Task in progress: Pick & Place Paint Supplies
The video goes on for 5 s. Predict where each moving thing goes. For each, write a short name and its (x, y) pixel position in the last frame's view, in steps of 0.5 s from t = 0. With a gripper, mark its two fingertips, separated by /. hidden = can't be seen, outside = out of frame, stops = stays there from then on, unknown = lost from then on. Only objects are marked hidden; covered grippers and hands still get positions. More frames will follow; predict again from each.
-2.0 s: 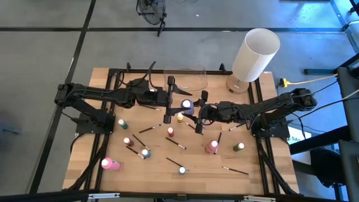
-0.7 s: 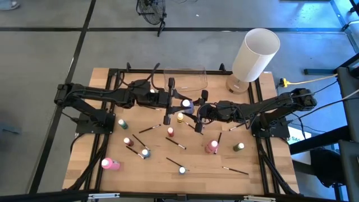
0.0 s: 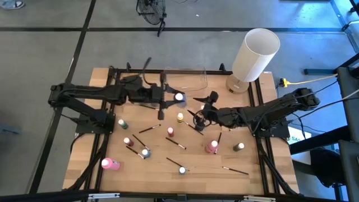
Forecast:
purple paint bottle: (181, 100) (171, 71) (178, 67) (175, 64) (173, 64) (172, 64) (170, 64) (170, 65) (172, 65) stops
robot's left gripper: (186, 95)/(186, 101) (173, 62)/(174, 67) (181, 56)/(182, 61) (178, 52)/(180, 56) (175, 53)/(177, 56) (172, 53)/(174, 56) (172, 53)/(174, 56) (172, 54)/(174, 57) (174, 54)/(175, 58) (174, 54)/(175, 58) (175, 57)/(177, 61)
robot's right gripper: (187, 110)/(193, 99) (194, 114)/(200, 103) (196, 119)/(201, 108) stops

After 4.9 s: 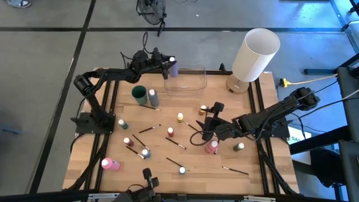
purple paint bottle: (173, 67) (173, 68) (173, 70) (174, 71) (175, 73) stops
robot's left gripper: (175, 57)/(177, 60) (175, 58)/(177, 61) (175, 60)/(177, 63) (176, 61)/(178, 64) (177, 63)/(179, 66) stops

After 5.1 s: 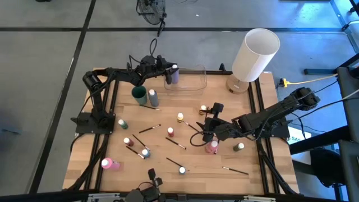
robot's left gripper: (177, 64)/(179, 68) (177, 64)/(179, 68) (176, 63)/(179, 67) (173, 60)/(176, 64) (172, 55)/(175, 60) (160, 65)/(161, 72) (148, 95)/(147, 101) (150, 110)/(147, 117) (156, 120)/(154, 127) (154, 133)/(153, 139) (157, 124)/(157, 130)
robot's right gripper: (197, 122)/(201, 110) (197, 122)/(201, 110) (196, 122)/(200, 110) (196, 122)/(200, 110) (197, 122)/(201, 110) (196, 121)/(200, 110) (190, 125)/(194, 113) (190, 131)/(193, 118) (193, 137)/(194, 124) (195, 141)/(195, 128) (197, 144)/(196, 131)

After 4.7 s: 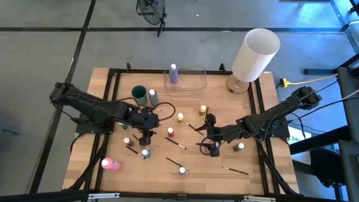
robot's left gripper: (156, 128)/(156, 135) (157, 121)/(157, 128) (155, 120)/(156, 128) (155, 122)/(156, 129) (155, 117)/(158, 124) (156, 120)/(158, 127) (158, 119)/(160, 126) (158, 120)/(161, 126) stops
robot's right gripper: (196, 144)/(195, 131) (198, 143)/(196, 131) (196, 131)/(197, 119) (195, 136)/(195, 123) (202, 142)/(201, 128) (204, 140)/(203, 126) (204, 140)/(204, 126) (205, 141)/(204, 128) stops

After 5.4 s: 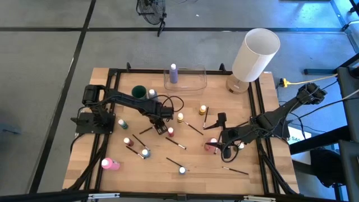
black-handled paintbrush: (150, 128) (150, 128) (149, 127) (148, 125) (150, 121) hidden (136, 102) (134, 86) (131, 84) (133, 85) (136, 88)
robot's left gripper: (156, 121)/(159, 125) (157, 122)/(158, 124) (157, 123)/(157, 123) (158, 123)/(158, 123) (159, 118)/(159, 118) (165, 108)/(165, 108) (154, 88)/(154, 88) (139, 82)/(139, 82) (131, 81)/(131, 81) (133, 83)/(133, 83) (137, 85)/(137, 85)

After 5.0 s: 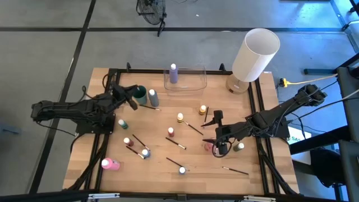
robot's left gripper: (137, 85)/(137, 85) (140, 86)/(140, 86) (140, 87)/(140, 87) (140, 88)/(140, 88) (140, 88)/(140, 89) (137, 84)/(142, 88) (138, 81)/(142, 88) (139, 85)/(141, 93) (141, 89)/(141, 97) stops
robot's right gripper: (203, 140)/(201, 127) (203, 140)/(201, 127) (203, 140)/(201, 126) (202, 137)/(201, 124) (202, 137)/(201, 124) (202, 137)/(201, 124) (202, 137)/(201, 124) (203, 143)/(200, 130) (200, 122)/(204, 110) (200, 112)/(206, 104) (201, 107)/(208, 100)

